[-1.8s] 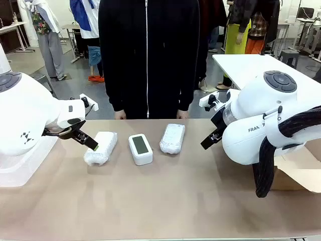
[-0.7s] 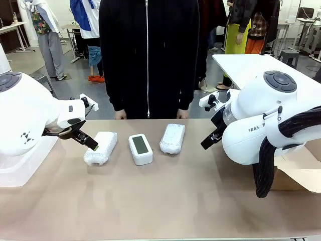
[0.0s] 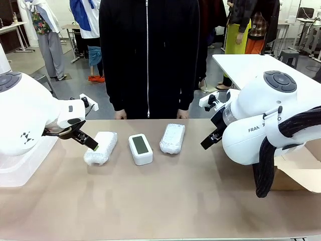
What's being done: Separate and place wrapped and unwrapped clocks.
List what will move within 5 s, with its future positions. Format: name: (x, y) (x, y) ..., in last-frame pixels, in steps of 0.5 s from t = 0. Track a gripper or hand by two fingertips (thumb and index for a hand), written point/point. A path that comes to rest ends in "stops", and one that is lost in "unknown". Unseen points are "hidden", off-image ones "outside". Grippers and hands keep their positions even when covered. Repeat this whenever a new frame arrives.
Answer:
hand on the left: (125, 119)/(122, 123) (126, 119)/(122, 123) (126, 119)/(122, 123) (126, 119)/(122, 123) (125, 119)/(121, 123) (122, 102)/(116, 97) (119, 79)/(108, 65) (126, 95)/(108, 103) (129, 102)/(110, 115) (129, 100)/(109, 114) (127, 98)/(109, 112)
hand on the right: (178, 118)/(182, 122) (178, 118)/(182, 122) (178, 118)/(182, 122) (178, 118)/(182, 122) (178, 118)/(182, 122) (178, 118)/(182, 121) (179, 118)/(183, 121) (183, 118)/(186, 119) (186, 117)/(189, 119) (183, 118)/(186, 120) (179, 118)/(182, 121)
robot's left gripper: (97, 148)/(80, 138) (93, 126)/(78, 114) (38, 115)/(30, 102) (23, 109)/(15, 96) (27, 112)/(20, 99) (25, 111)/(17, 98) stops
robot's right gripper: (221, 136)/(204, 147) (213, 111)/(199, 125) (243, 103)/(237, 119) (245, 99)/(242, 114) (240, 97)/(235, 111) (243, 98)/(239, 112) stops

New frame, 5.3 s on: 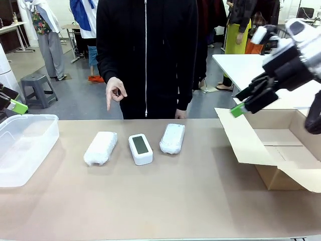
robot's right gripper: (238, 99)/(233, 114) (174, 118)/(152, 123) (146, 116)/(122, 116) (144, 116)/(120, 115) (146, 120)/(120, 118) (101, 141)/(77, 135) (107, 140)/(84, 136) (115, 141)/(93, 139) (115, 145)/(93, 143) stops

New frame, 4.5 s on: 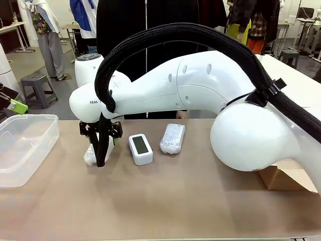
bubble-wrapped clock: (101, 148) (101, 148) (101, 148) (101, 148) (101, 148) (101, 148) (100, 148) (98, 141) (93, 101) (108, 93) (131, 94)
hand on the left: outside outside outside outside outside outside outside outside (119, 89)/(114, 94) (123, 115)/(119, 117) (123, 117)/(120, 119)
robot's right gripper: (114, 144)/(93, 142) (114, 145)/(92, 143) (113, 147)/(92, 145) (111, 146)/(90, 144) (113, 149)/(92, 147) (111, 149)/(93, 147) (107, 149)/(96, 148) (108, 138)/(90, 137) (105, 102)/(83, 100) (121, 91)/(96, 88) (147, 95)/(122, 92)

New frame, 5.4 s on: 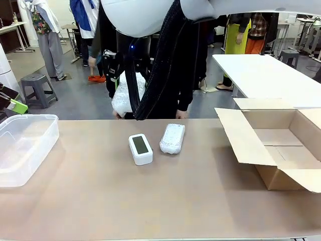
bubble-wrapped clock: (129, 93) (129, 93) (129, 92) (147, 81) (197, 65) (258, 67) (284, 66) (287, 82) (285, 108) (276, 127) (273, 136)
robot's right gripper: (145, 92)/(119, 88) (145, 91)/(120, 87) (145, 91)/(120, 87) (147, 89)/(122, 86) (248, 48)/(221, 43) (296, 74)/(270, 70) (294, 62)/(267, 59) (301, 85)/(277, 85) (295, 107)/(275, 108) (284, 127)/(266, 127) (282, 134)/(262, 135)

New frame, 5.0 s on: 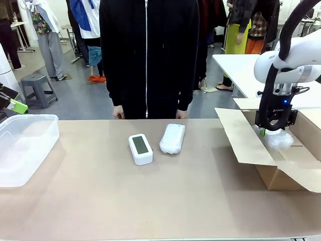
bubble-wrapped clock: (273, 136) (274, 144) stops
hand on the right: (177, 118)/(181, 121) (176, 118)/(180, 121) (176, 118)/(180, 121) (176, 118)/(180, 121) (176, 118)/(180, 121) (177, 118)/(181, 121) (177, 118)/(181, 121) (177, 118)/(181, 121) (177, 118)/(181, 121) (177, 118)/(181, 121) (172, 108)/(175, 111)
robot's right gripper: (282, 134)/(262, 135) (286, 131)/(264, 133) (298, 117)/(274, 118) (317, 93)/(288, 93) (316, 90)/(286, 88) (315, 91)/(285, 89) (315, 91)/(285, 89) (288, 88)/(263, 89) (232, 96)/(223, 107) (223, 91)/(227, 106) (219, 86)/(215, 96)

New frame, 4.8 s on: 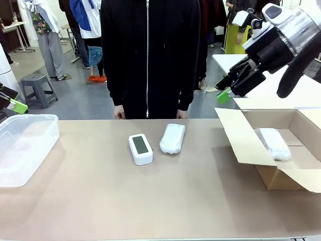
hand on the right: (177, 118)/(181, 121) (165, 91)/(166, 96) (153, 64)/(151, 71) (148, 73)/(148, 84) (143, 81)/(145, 97) (137, 90)/(142, 110) (135, 91)/(141, 111) (133, 92)/(140, 113) (132, 94)/(139, 114) stops
robot's left gripper: (25, 110)/(17, 97) (25, 110)/(17, 97) (25, 110)/(17, 97) (25, 110)/(17, 97) (25, 110)/(17, 97) (25, 110)/(17, 97) (46, 113)/(34, 104) (65, 114)/(50, 107) (65, 114)/(50, 107) (80, 114)/(62, 110) (74, 113)/(56, 108)

